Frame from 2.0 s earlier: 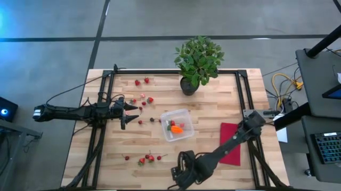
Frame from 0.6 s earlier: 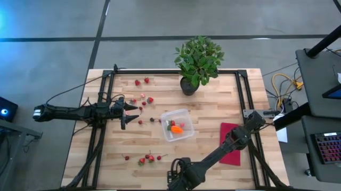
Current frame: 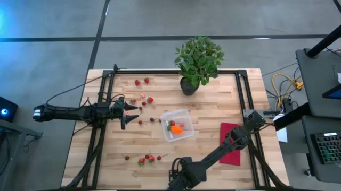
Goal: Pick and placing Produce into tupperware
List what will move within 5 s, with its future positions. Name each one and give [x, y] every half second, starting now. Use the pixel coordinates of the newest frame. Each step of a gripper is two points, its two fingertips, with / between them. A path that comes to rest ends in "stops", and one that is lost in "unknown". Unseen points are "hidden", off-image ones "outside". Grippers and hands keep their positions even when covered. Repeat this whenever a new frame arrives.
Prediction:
robot's left gripper: [138, 109]/[139, 116] [138, 109]/[139, 116] [138, 109]/[139, 116] [138, 109]/[139, 116] [138, 109]/[139, 116] [138, 109]/[139, 116] [138, 109]/[139, 116] [138, 109]/[139, 116] [138, 105]/[139, 111] [136, 114]/[135, 122] [137, 127]/[136, 134]
robot's right gripper: [179, 175]/[191, 175] [181, 176]/[190, 176] [175, 157]/[184, 158] [172, 124]/[182, 122] [174, 134]/[184, 130] [167, 142]/[177, 138] [129, 145]/[133, 136] [162, 126]/[163, 118] [200, 126]/[196, 117] [209, 121]/[205, 113] [208, 122]/[204, 113]

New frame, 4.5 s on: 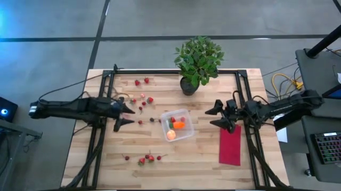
robot's left gripper: [136, 114]/[135, 122] [137, 127]/[136, 134] [129, 117]/[129, 125] [130, 129]/[128, 137] [134, 137]/[132, 146] [133, 153]/[132, 162] [123, 158]/[123, 166] [129, 150]/[127, 158] [129, 149]/[127, 158] [129, 149]/[128, 158] [129, 154]/[127, 162]
robot's right gripper: [209, 121]/[205, 113] [208, 122]/[204, 113] [208, 128]/[204, 120] [209, 129]/[205, 120] [210, 128]/[206, 119] [209, 129]/[206, 119] [209, 128]/[206, 119] [210, 129]/[206, 119] [211, 129]/[209, 119] stops

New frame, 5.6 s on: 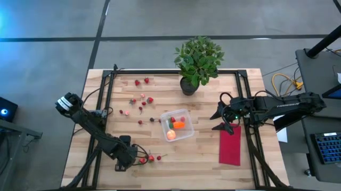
robot's left gripper: [129, 153]/[128, 162] [129, 153]/[127, 161] [129, 153]/[127, 161] [129, 152]/[128, 161] [129, 153]/[128, 158] [128, 154]/[128, 158] [150, 123]/[151, 127] [169, 122]/[169, 127] [150, 140]/[148, 146] [145, 157]/[145, 164] [143, 156]/[144, 167]

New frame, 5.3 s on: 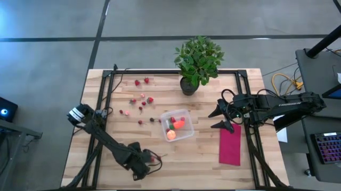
robot's left gripper: [141, 158]/[143, 169] [142, 155]/[144, 165] [142, 156]/[143, 161] [149, 135]/[149, 140] [173, 120]/[173, 125] [174, 119]/[175, 125] [156, 134]/[154, 143] [160, 149]/[159, 158] [161, 152]/[161, 161] [163, 154]/[163, 163] [162, 155]/[162, 164]

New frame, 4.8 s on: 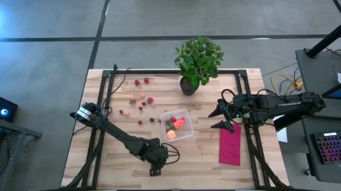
robot's left gripper: [162, 156]/[163, 165] [161, 155]/[162, 164] [159, 152]/[159, 159] [160, 154]/[160, 157] [167, 144]/[167, 147] [176, 123]/[178, 128] [159, 152]/[159, 159] [154, 159]/[156, 166] [152, 156]/[154, 165] [150, 154]/[153, 163] [151, 153]/[154, 161]

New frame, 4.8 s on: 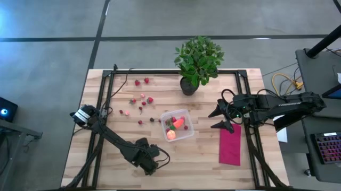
robot's left gripper: [151, 152]/[154, 161] [152, 154]/[153, 159] [164, 148]/[165, 152] [179, 121]/[180, 126] [158, 135]/[163, 142] [143, 156]/[152, 158] [142, 155]/[150, 157] [144, 154]/[150, 155] [145, 155]/[150, 156] [145, 155]/[149, 156] [153, 151]/[156, 152]

